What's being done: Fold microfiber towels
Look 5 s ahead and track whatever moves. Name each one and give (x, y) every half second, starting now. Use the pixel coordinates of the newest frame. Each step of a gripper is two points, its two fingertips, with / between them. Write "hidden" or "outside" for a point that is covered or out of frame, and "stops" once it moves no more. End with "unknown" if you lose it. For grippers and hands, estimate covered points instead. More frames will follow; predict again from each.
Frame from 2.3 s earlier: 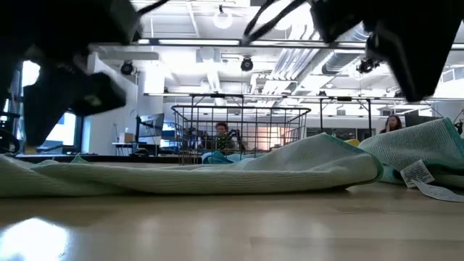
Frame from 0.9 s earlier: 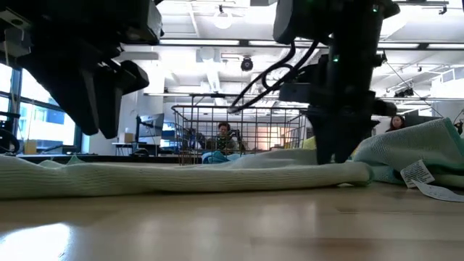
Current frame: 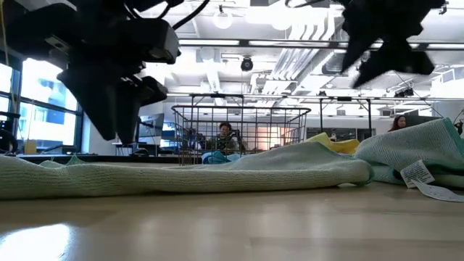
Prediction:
light green microfiber towel: (192, 175) (192, 175) (192, 175) (199, 176) (207, 178) (201, 178) (170, 181) (170, 181) (170, 181) (169, 181) (164, 181)
robot's left gripper: (125, 143)/(110, 139) (170, 152)/(162, 148) (167, 174)/(157, 174) (170, 169)/(159, 164) (128, 170)/(111, 166) (129, 177)/(112, 174) (67, 170)/(43, 162) (155, 126)/(139, 122) (164, 172)/(150, 171) (156, 175)/(141, 173) (157, 174)/(142, 173)
robot's right gripper: (337, 75)/(349, 87) (307, 93)/(320, 109) (282, 136)/(300, 150) (309, 172)/(328, 178) (317, 145)/(341, 156) (332, 151)/(358, 164) (306, 150)/(326, 160) (319, 152)/(341, 162) (347, 158)/(376, 170) (313, 153)/(351, 172) (312, 161)/(348, 182)

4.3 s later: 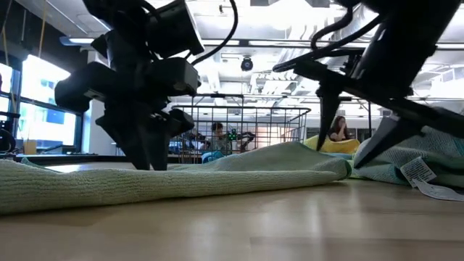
light green microfiber towel: (170, 181) (166, 181) (162, 181) (158, 181) (154, 181) (145, 176) (134, 172) (117, 172) (104, 173) (106, 176) (108, 179)
robot's left gripper: (160, 174)/(146, 173) (156, 175)/(141, 173) (165, 171)/(151, 169) (168, 165)/(156, 161) (181, 98)/(176, 85) outside outside outside outside outside (110, 13)/outside
robot's right gripper: (319, 150)/(354, 167) (311, 161)/(348, 182) (317, 165)/(336, 175) (320, 166)/(321, 166) (301, 134)/(301, 134) (218, 113)/(218, 113) (118, 109)/(118, 109) (31, 116)/(31, 116) (23, 124)/(30, 130) outside/(45, 109) (188, 137)/(212, 145)

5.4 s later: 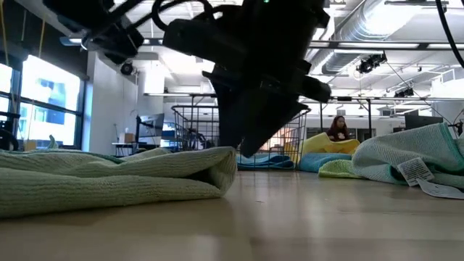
light green microfiber towel: (109, 179) (109, 179) (109, 179) (105, 181) (103, 180) (103, 180) (103, 181) (103, 181) (122, 181) (151, 181) (180, 182)
robot's left gripper: (135, 57)/(123, 44) (169, 110)/(156, 102) (195, 139)/(181, 133) (181, 171)/(169, 171) (127, 152)/(110, 151) (165, 113)/(155, 111) (116, 174)/(101, 176) (33, 139)/(3, 135) (112, 99)/(96, 94) (133, 143)/(120, 142) (155, 187)/(143, 189)
robot's right gripper: (228, 155)/(246, 155) (226, 143)/(243, 142) (193, 148)/(216, 150) (172, 179)/(195, 179) (172, 184)/(195, 184) (169, 182)/(192, 182) (172, 183)/(195, 183) (175, 185)/(197, 183) (209, 139)/(227, 141) (320, 97)/(328, 95) (331, 59)/(340, 59)

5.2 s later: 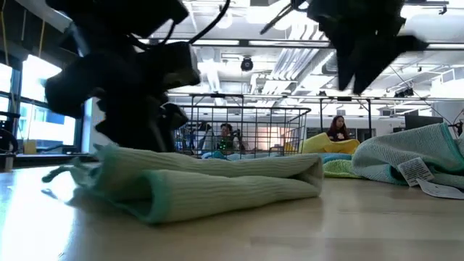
light green microfiber towel: (192, 182) (194, 181) (194, 180) (196, 174) (178, 179) (179, 176) (185, 174) (184, 173) (182, 173) (170, 173) (142, 177)
robot's left gripper: (180, 178)/(172, 179) (179, 179)/(172, 179) (177, 180)/(176, 177) (194, 168)/(202, 165) (174, 177)/(180, 170) (179, 175)/(187, 172) (185, 172)/(195, 169) (202, 163)/(213, 158) (201, 164)/(211, 160) (173, 181)/(179, 176) (162, 181)/(162, 176)
robot's right gripper: (340, 91)/(353, 95) (286, 119)/(307, 140) (280, 84)/(320, 124) (288, 123)/(328, 161) (267, 144)/(297, 171) (256, 109)/(290, 151) (254, 100)/(290, 145) (242, 102)/(273, 143) (216, 129)/(252, 173) (217, 150)/(252, 186) (227, 124)/(260, 154)

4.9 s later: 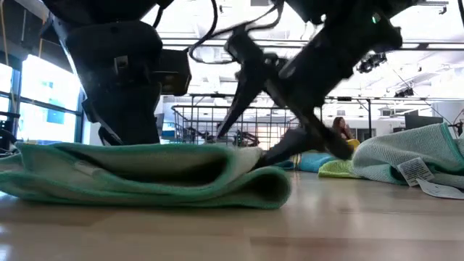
light green microfiber towel: (141, 176) (145, 179) (147, 179) (148, 180) (149, 179) (153, 172) (164, 175) (167, 178) (167, 178) (167, 178) (164, 173)
robot's left gripper: (158, 184)/(160, 178) (160, 173)/(149, 168) (198, 149)/(192, 141) (198, 149)/(194, 141) (199, 148)/(195, 139) (195, 148)/(191, 138) (186, 148)/(180, 135) (178, 155)/(171, 145) (161, 175)/(154, 174) (167, 172)/(163, 170) (168, 172)/(163, 170)
robot's right gripper: (219, 137)/(253, 168) (262, 112)/(303, 149) (242, 114)/(279, 152) (230, 131)/(264, 168) (241, 152)/(249, 160) (239, 146)/(240, 146) (266, 159)/(266, 159) (275, 137)/(293, 150) (294, 122)/(334, 153) (256, 160)/(299, 200) (250, 187)/(265, 204)

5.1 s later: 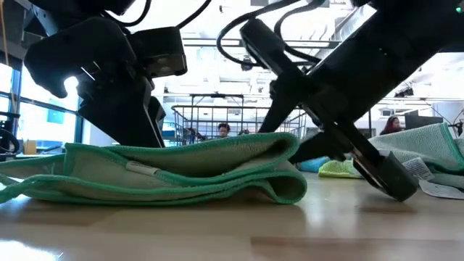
light green microfiber towel: (163, 172) (173, 175) (214, 130) (221, 76) (224, 82) (226, 103) (219, 112) (227, 129) (228, 128) (224, 115) (221, 107)
robot's left gripper: (167, 172)/(163, 171) (167, 131)/(163, 120) outside outside outside outside outside stops
robot's right gripper: (252, 189)/(260, 198) (256, 170)/(256, 171) (247, 75)/(247, 75) (227, 22)/(227, 22) (235, 45)/(235, 45) (230, 69)/(230, 69) (244, 108)/(244, 108) (244, 110)/(244, 110) (261, 100)/(261, 100) (247, 89)/(247, 89) (252, 105)/(252, 105)

